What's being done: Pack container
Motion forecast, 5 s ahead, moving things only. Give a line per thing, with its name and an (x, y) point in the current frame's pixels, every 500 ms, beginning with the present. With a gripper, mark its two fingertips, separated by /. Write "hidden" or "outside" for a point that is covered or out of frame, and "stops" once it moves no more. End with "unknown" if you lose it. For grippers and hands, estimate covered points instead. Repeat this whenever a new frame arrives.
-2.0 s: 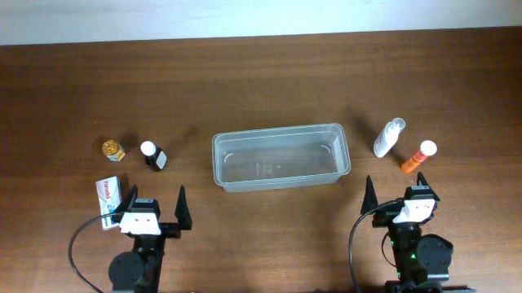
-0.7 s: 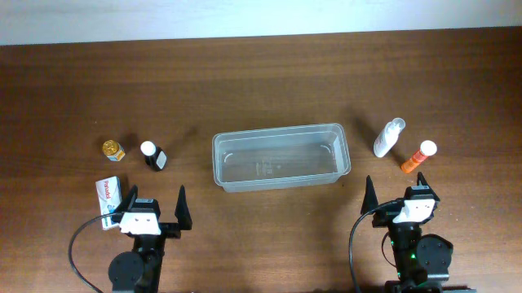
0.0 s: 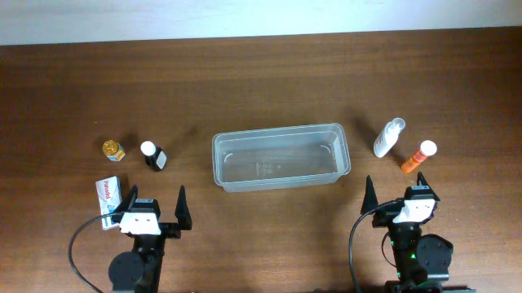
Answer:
robot's left gripper: (138, 186)/(182, 187) (138, 186)/(182, 187) (138, 186)/(182, 187) (139, 186)/(183, 187) (135, 159)/(180, 160) (142, 131)/(185, 134) (148, 136)/(190, 138) stops
robot's right gripper: (370, 178)/(412, 175) (370, 178)/(412, 175) (370, 178)/(412, 175) (372, 177)/(414, 176) (385, 170)/(431, 172) (382, 145)/(428, 149) (374, 120)/(417, 125) (385, 125)/(425, 131) (391, 129)/(411, 131) (387, 128)/(399, 130) (388, 128)/(392, 129)

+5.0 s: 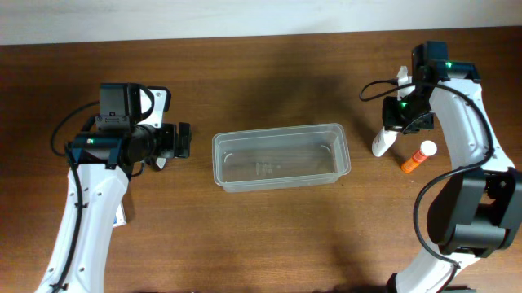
white spray bottle: (387, 137) (383, 119) (334, 131) (327, 144) stops
orange tube with white cap: (418, 156) (418, 156) (418, 156) hidden hidden hidden hidden (418, 156) (421, 151) (423, 146) (373, 145)
robot's right gripper: (388, 128)/(392, 129) (385, 112)/(390, 112) (335, 126)/(339, 125) (326, 142)/(331, 141) (325, 143)/(344, 139) (384, 87)/(427, 91) (417, 141)/(454, 155) (411, 155)/(429, 162) (416, 154)/(424, 157) (419, 141)/(426, 143) (373, 146)/(382, 145)

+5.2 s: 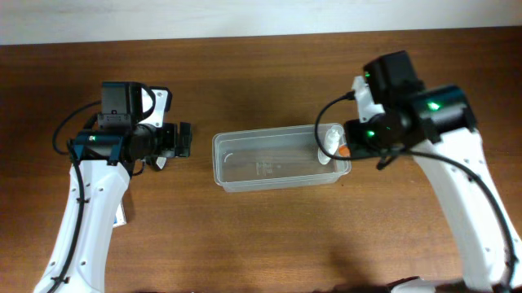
orange tube with white cap: (352, 145) (341, 150) (337, 153) stops
dark bottle with white cap: (154, 156) (154, 156) (154, 156) (154, 156) (154, 156) (154, 156) (154, 156) (155, 157) (169, 137) (224, 120) (287, 142)
robot's left gripper: (149, 135)/(190, 137) (149, 135)/(190, 138) (149, 136)/(190, 138) (149, 136)/(190, 138) (149, 135)/(190, 138) (118, 130)/(160, 122) (138, 149)/(168, 142) (146, 150)/(162, 146) (150, 151)/(159, 149) (229, 95)/(241, 98) (298, 128)/(308, 132)
robot's right gripper: (354, 146)/(362, 145) (338, 148)/(345, 146) (331, 152)/(342, 150) (328, 152)/(345, 149) (391, 117)/(440, 126) (408, 134)/(449, 149) (401, 136)/(440, 151) stops

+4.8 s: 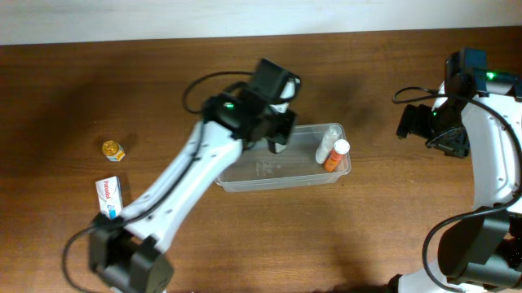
dark bottle with white cap: (277, 139) (302, 147) (306, 141) stops
robot's left gripper: (279, 121)/(289, 125) (302, 133)/(312, 137) (304, 126)/(320, 132) (294, 121)/(317, 130) (115, 100)/(160, 88) (92, 153)/(126, 134) (113, 160)/(129, 150) (113, 152)/(125, 145) (241, 126)/(256, 128) (282, 153)/(295, 159) (283, 156)/(296, 161)

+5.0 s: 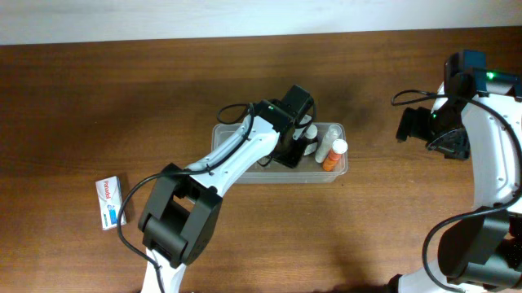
robot's left gripper: (283, 156)/(296, 161) (281, 157)/(295, 157) (280, 164)/(294, 164) (283, 166)/(297, 166) (279, 167)/(301, 166) (271, 148)/(303, 151) (108, 146)/(151, 126) (90, 204)/(125, 179) (101, 212)/(134, 190) (112, 212)/(130, 200) (113, 205)/(127, 196)

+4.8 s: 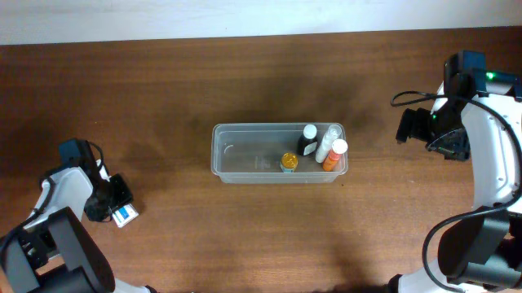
white Panadol box: (115, 203) hidden hidden hidden (254, 155) (254, 154) (253, 154) (249, 153) (245, 153) stops
robot's left gripper: (114, 212)/(129, 202) (118, 138)/(133, 134) (254, 112)/(262, 119) (256, 133)/(265, 142) (239, 132)/(257, 150) (145, 90)/(182, 94) (118, 111)/(156, 105) (120, 115)/(157, 109) (119, 115)/(158, 109) (121, 116)/(164, 114) (128, 125)/(170, 127)
robot's right gripper: (400, 142)/(440, 156) (400, 142)/(440, 157) (400, 142)/(440, 156) (400, 142)/(440, 156) (400, 142)/(440, 156) (407, 146)/(412, 148) (364, 154)/(369, 154) (345, 154)/(349, 154) (338, 148)/(345, 149) (375, 104)/(389, 106) (372, 101)/(411, 105)

